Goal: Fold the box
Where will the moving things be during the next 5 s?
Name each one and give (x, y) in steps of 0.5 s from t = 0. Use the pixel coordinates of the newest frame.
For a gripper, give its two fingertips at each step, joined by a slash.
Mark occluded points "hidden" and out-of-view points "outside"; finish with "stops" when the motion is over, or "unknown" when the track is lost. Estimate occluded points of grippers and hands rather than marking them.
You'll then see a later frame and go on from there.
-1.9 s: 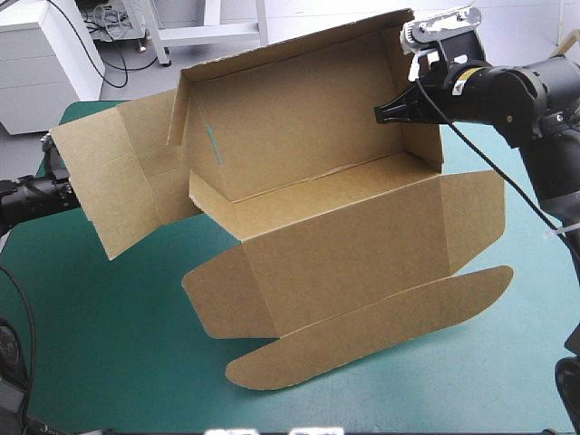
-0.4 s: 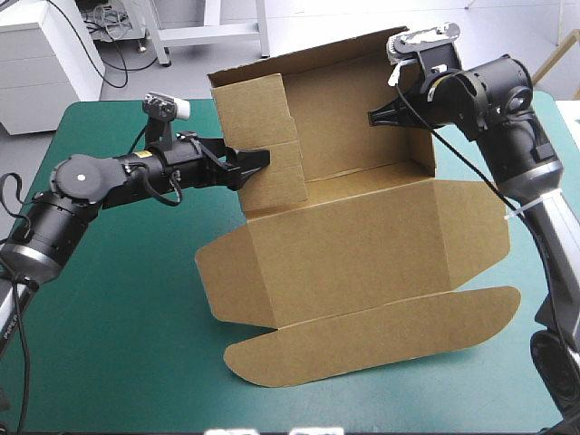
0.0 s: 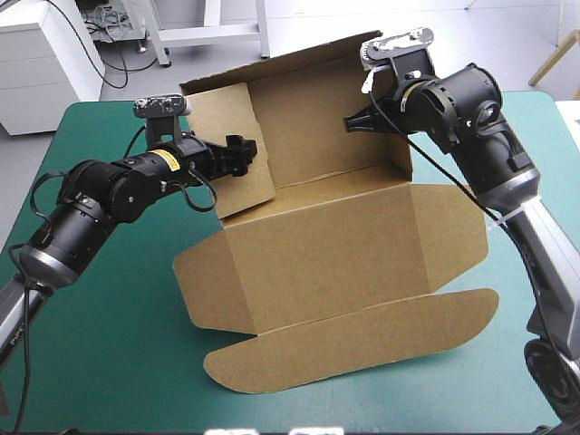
brown cardboard box: (326, 223) (329, 217) (319, 216) (315, 241) (308, 279) (310, 279) (317, 290) (323, 296) (323, 296) (324, 294) (326, 291)
left gripper: (236, 140)/(253, 147) (208, 145)/(224, 149) (210, 143)/(218, 144) (233, 150)/(240, 150) (243, 170)/(250, 172) (244, 170)/(251, 172) (248, 182)/(256, 184) (252, 192)/(259, 192) (249, 192)/(263, 196) (233, 167)/(269, 172) (182, 110)/(232, 113)
right gripper: (381, 111)/(389, 109) (385, 109)/(393, 107) (386, 115)/(394, 114) (395, 152)/(403, 152) (392, 191)/(401, 192) (394, 191)/(402, 192) (395, 197)/(403, 197) (396, 200)/(404, 200) (384, 202)/(409, 200) (377, 183)/(419, 179) (387, 163)/(433, 159)

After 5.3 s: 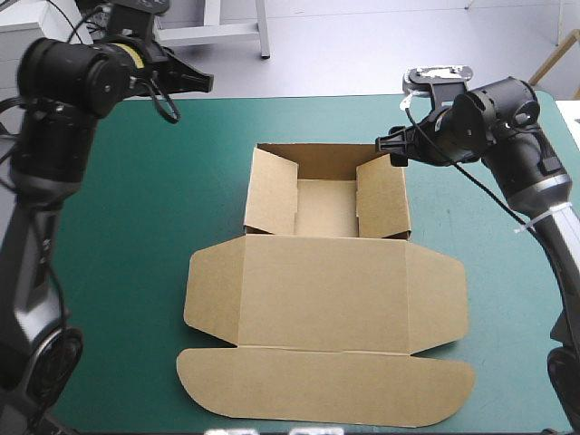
brown cardboard box: (326, 291) (326, 291) (326, 291) (325, 291) (328, 280) (368, 237) (473, 215) (504, 230) stops
left gripper: (127, 62)/(174, 63) (21, 115)/(80, 120) (5, 218)/(55, 216) (18, 262)/(43, 260) (33, 262)/(41, 263) (33, 262)/(41, 263) (33, 262)/(41, 263) (32, 262)/(40, 263) (31, 261)/(39, 262) (30, 260)/(38, 261) (36, 292)/(44, 294)
right gripper: (398, 163)/(444, 159) (385, 186)/(432, 182) (372, 204)/(418, 201) (375, 211)/(406, 208) (386, 197)/(401, 196) (430, 150)/(438, 150) (555, 145)/(560, 146) (578, 164)/(578, 167) (575, 151)/(578, 157) (571, 137)/(578, 146) (516, 224)/(524, 226)

